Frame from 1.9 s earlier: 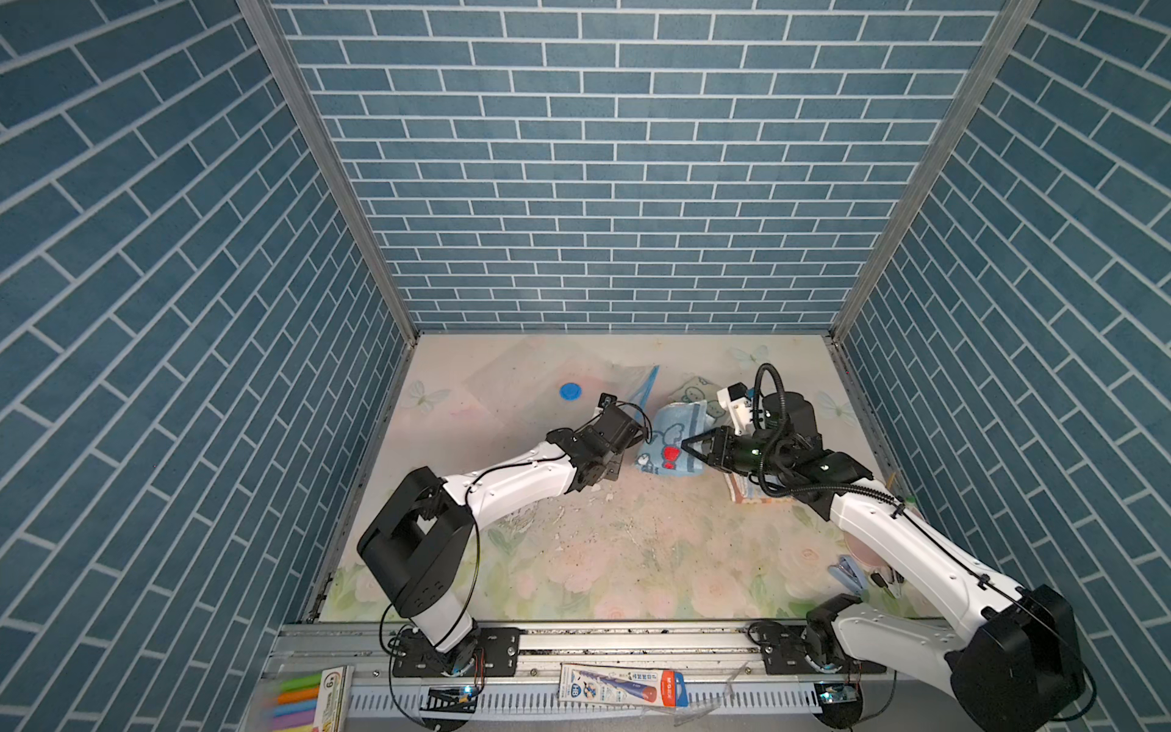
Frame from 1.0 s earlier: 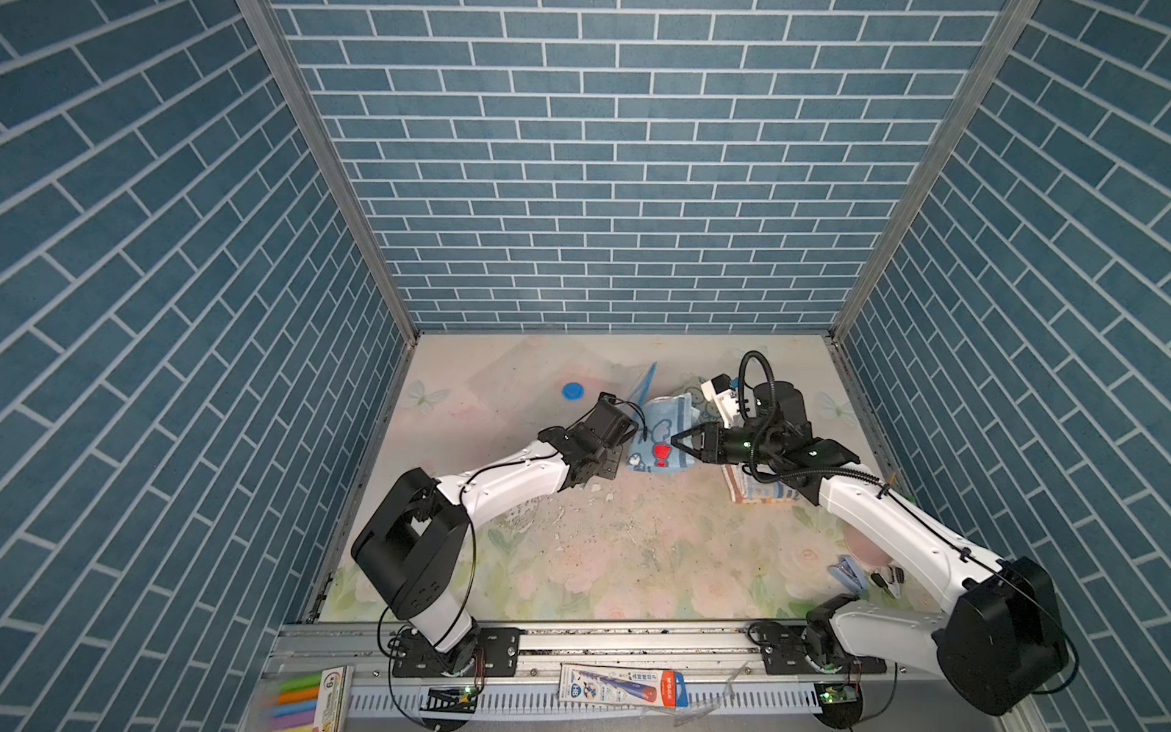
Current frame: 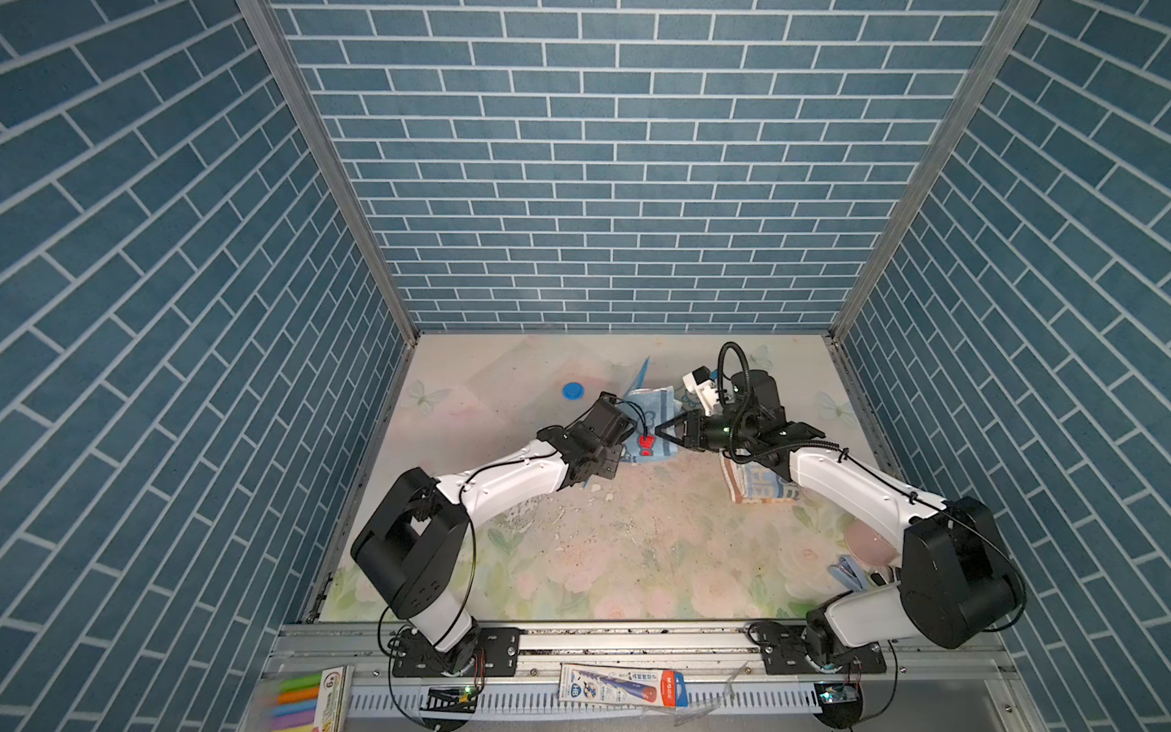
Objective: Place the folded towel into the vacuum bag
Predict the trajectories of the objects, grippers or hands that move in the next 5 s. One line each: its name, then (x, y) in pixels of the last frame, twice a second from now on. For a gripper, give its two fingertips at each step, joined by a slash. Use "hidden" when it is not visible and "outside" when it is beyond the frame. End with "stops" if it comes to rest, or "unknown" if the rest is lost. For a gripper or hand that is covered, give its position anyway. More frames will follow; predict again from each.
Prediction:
blue folded towel with red spot: (648, 425) (667, 405) (678, 395) (673, 387) (668, 381) (657, 386) (659, 388) (657, 392) stops
clear vacuum bag with blue zip: (553, 403) (554, 401) (554, 401) (556, 399) (558, 397) (558, 392) (564, 386) (573, 382) stops
robot's left gripper: (599, 451)/(600, 451) (601, 449)/(602, 450) (605, 442)/(606, 442) (610, 440)/(611, 440) (614, 437)/(615, 437) (611, 429)/(612, 429) (607, 419)/(608, 419) stops
robot's right gripper: (657, 430)/(659, 431) (679, 406)/(682, 407) (676, 401)/(679, 402) (674, 387)/(677, 387) (662, 390)/(665, 390) (652, 399)/(656, 399) (654, 399)/(658, 399) (654, 399)/(658, 399) (649, 397)/(653, 397) (659, 389)/(662, 389) (646, 396)/(650, 397)

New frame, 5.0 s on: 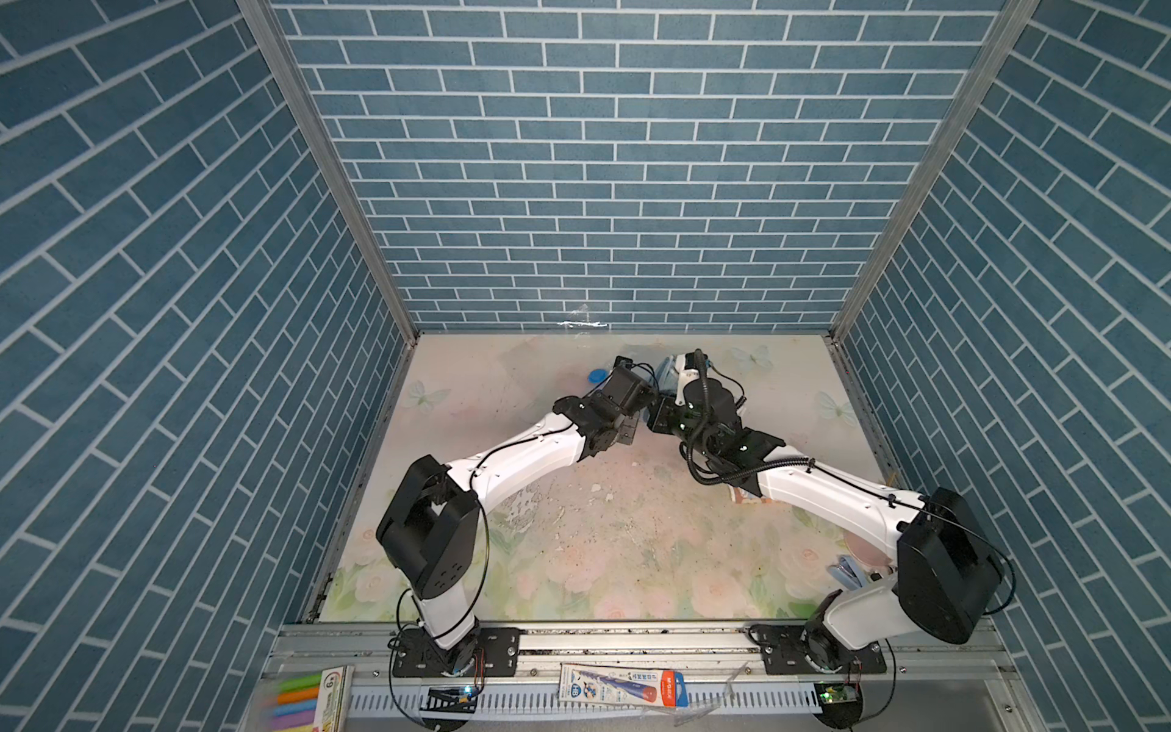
blue folded towel with red spot: (650, 392) (646, 399) (647, 399) (648, 399) (647, 403) (644, 409) (638, 406) (643, 412) (646, 414) (643, 411) (628, 401)
robot's right gripper: (646, 396)/(650, 397) (634, 406)/(637, 406) (643, 412)/(645, 412) (638, 402)/(641, 402) (644, 411)/(646, 413) (651, 415)/(653, 418) (642, 406)/(645, 409) (660, 402)/(676, 415) (710, 406)/(726, 419) (674, 430)/(689, 440) (663, 400)/(663, 400)

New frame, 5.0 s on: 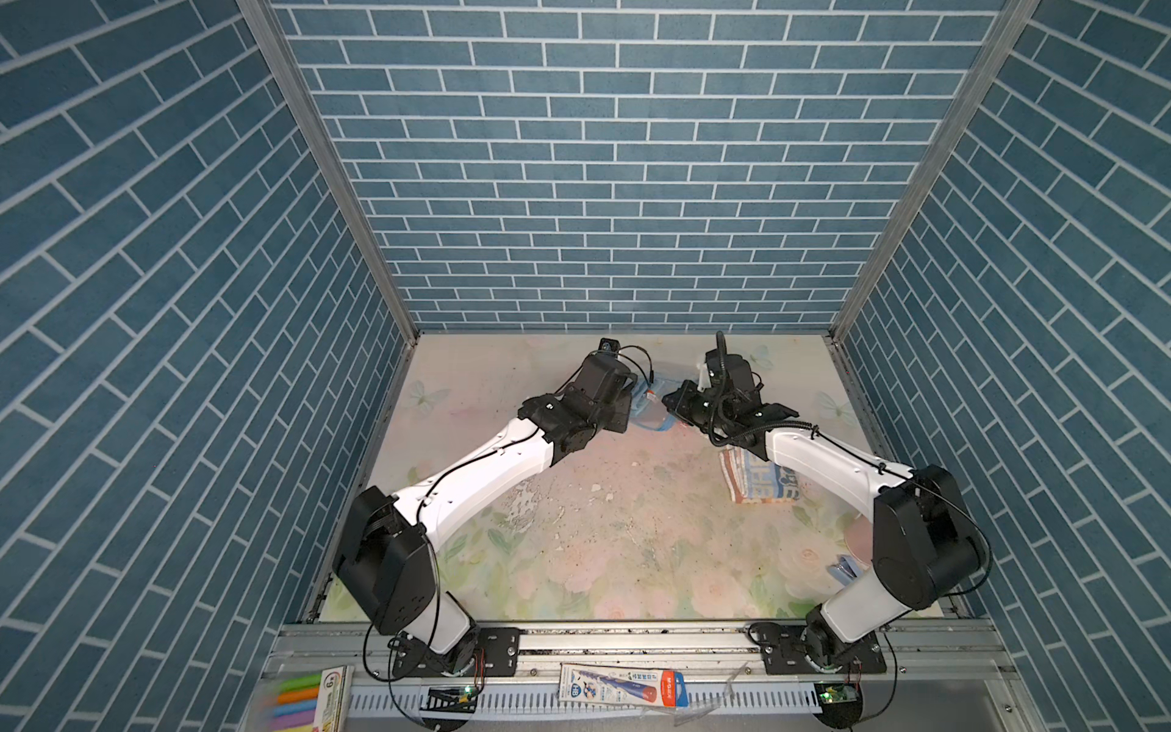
blue folded towel with red spot: (628, 401) hidden hidden hidden hidden (529, 379) (533, 367) stops
clear vacuum bag with blue zip: (585, 382) (582, 371) (584, 359) (578, 350) (565, 355) (559, 370) (561, 379) (563, 392) (565, 403) stops
robot's left gripper: (613, 397)/(614, 398) (598, 370)/(599, 371) (583, 337)/(585, 337) (572, 322)/(573, 323) (557, 368)/(558, 368) (574, 388)/(575, 388) (584, 384)/(585, 384) (561, 448)/(562, 448) (554, 470)/(554, 470) (568, 469)/(568, 469) (571, 466)/(572, 466)
robot's right gripper: (663, 400)/(663, 400) (651, 362)/(651, 362) (640, 325)/(641, 325) (625, 308)/(625, 308) (604, 333)/(604, 333) (603, 328)/(603, 328) (643, 376)/(643, 376) (625, 418)/(635, 422) (677, 417)/(694, 423) (713, 400)/(730, 408) (701, 409)/(720, 414)

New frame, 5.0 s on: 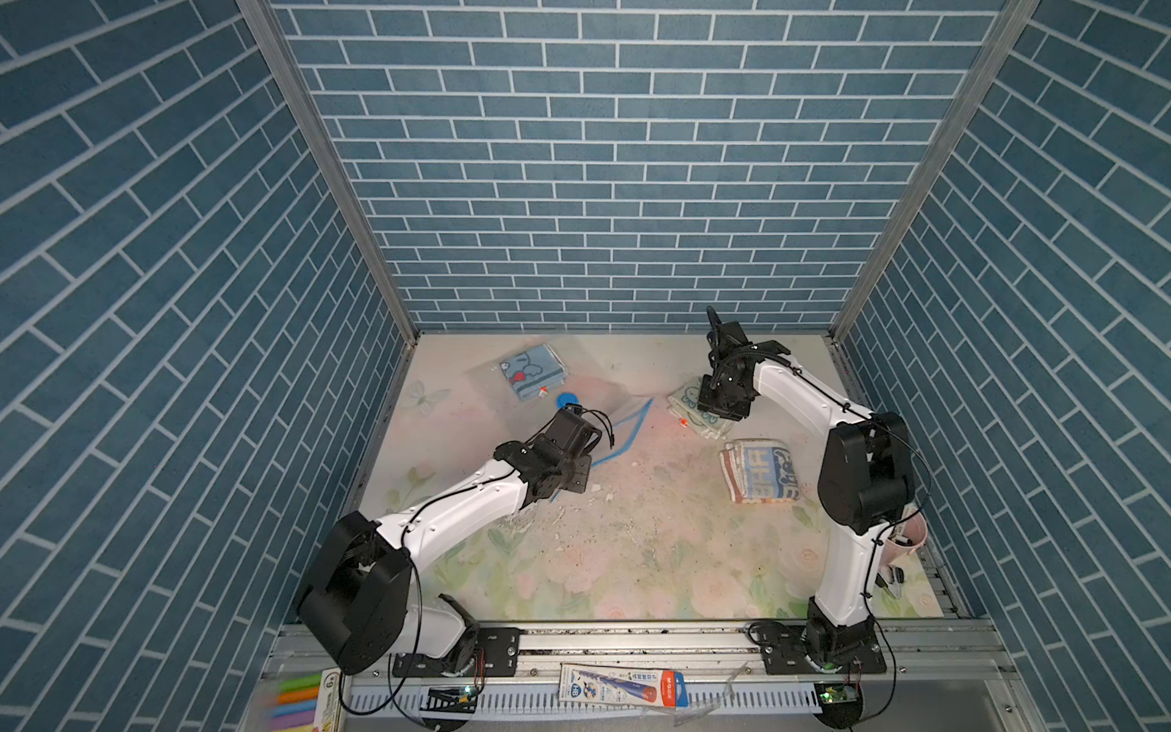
cream folded towel with blue cartoon print: (704, 406) (704, 408) (699, 416) (685, 436) (673, 452) (673, 452) (673, 452) (666, 448) (655, 441) stops
robot's left gripper: (571, 466)/(572, 466) (571, 466)/(571, 466) (569, 466)/(570, 466) (560, 460)/(561, 460) (551, 447)/(552, 447) (544, 436)/(545, 437) stops
robot's right gripper: (701, 409)/(720, 414) (686, 393)/(721, 401) (680, 403)/(717, 410) (662, 421)/(697, 421) (662, 447)/(699, 439) (683, 436)/(710, 464) (672, 446)/(692, 476) (669, 451)/(684, 470) (663, 454)/(688, 462) (678, 443)/(702, 463) (665, 443)/(681, 471)

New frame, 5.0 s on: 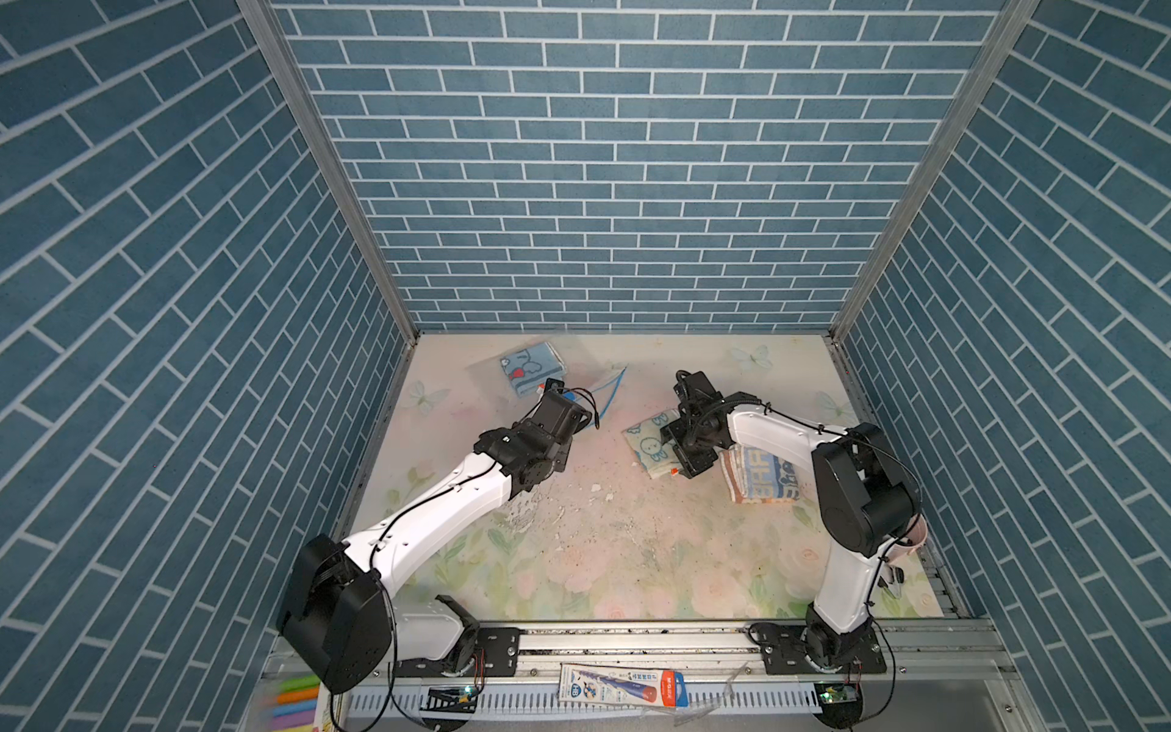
blue folded towel with red spot: (531, 368) (531, 368) (531, 368) (532, 367) (535, 365) (554, 361) stops
cream folded towel with blue cartoon print: (657, 443) (656, 440) (655, 437) (664, 429) (690, 409) (684, 415) (667, 425) (651, 435) (650, 428) (650, 407) (640, 403)
clear vacuum bag with blue zip: (551, 392) (551, 392) (552, 392) (555, 390) (565, 390) (582, 390) stops
robot's left gripper: (541, 437)/(542, 437) (541, 437)/(542, 437) (544, 439)/(545, 439) (546, 438)/(547, 438) (564, 430)/(565, 430) (589, 426)/(589, 426) (596, 426)/(597, 426) stops
robot's right gripper: (665, 443)/(681, 471) (666, 448)/(677, 468) (668, 448)/(675, 458) (671, 434)/(675, 438) (700, 400)/(704, 404) (699, 411)/(701, 414) (676, 426)/(678, 429) (664, 434)/(666, 438) (660, 423)/(661, 427) (661, 393)/(663, 397) (655, 406)/(658, 409)

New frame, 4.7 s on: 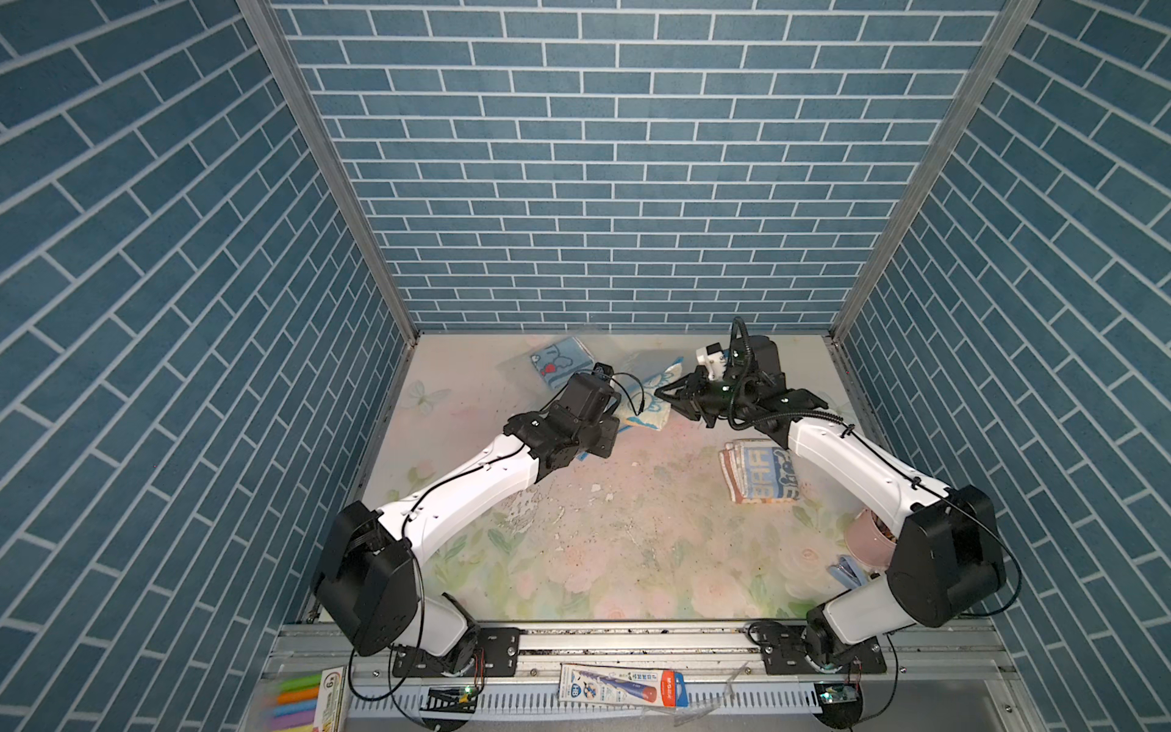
blue folded towel with red spot: (562, 362) (561, 362) (560, 362) (560, 362) (564, 366) (570, 369) (584, 370) (597, 370) hidden hidden (553, 386)
cream folded towel with blue cartoon print: (648, 397) (635, 407) (623, 414) (611, 414) (611, 414) (616, 414) hidden hidden hidden hidden (592, 413)
clear vacuum bag with blue zip: (589, 390) (589, 390) (590, 390) (591, 392) (593, 392) (599, 393) (603, 380) (602, 365) (583, 357) (582, 381) (602, 415)
robot's left gripper: (603, 424)/(604, 424) (606, 421)/(606, 421) (608, 420)/(609, 420) (607, 419)/(608, 419) (607, 415)/(607, 416) (605, 411)/(605, 411) (602, 399)/(603, 399) (586, 359)/(587, 360) (569, 342)/(569, 342) (570, 385)/(571, 386) (632, 474)/(633, 475)
robot's right gripper: (656, 393)/(658, 397) (653, 404)/(656, 407) (634, 405)/(644, 417) (672, 390)/(686, 408) (683, 396)/(700, 417) (685, 393)/(689, 399) (686, 374)/(686, 374) (684, 314)/(684, 314) (661, 303)/(661, 303) (639, 331)/(639, 331) (694, 391)/(694, 392)

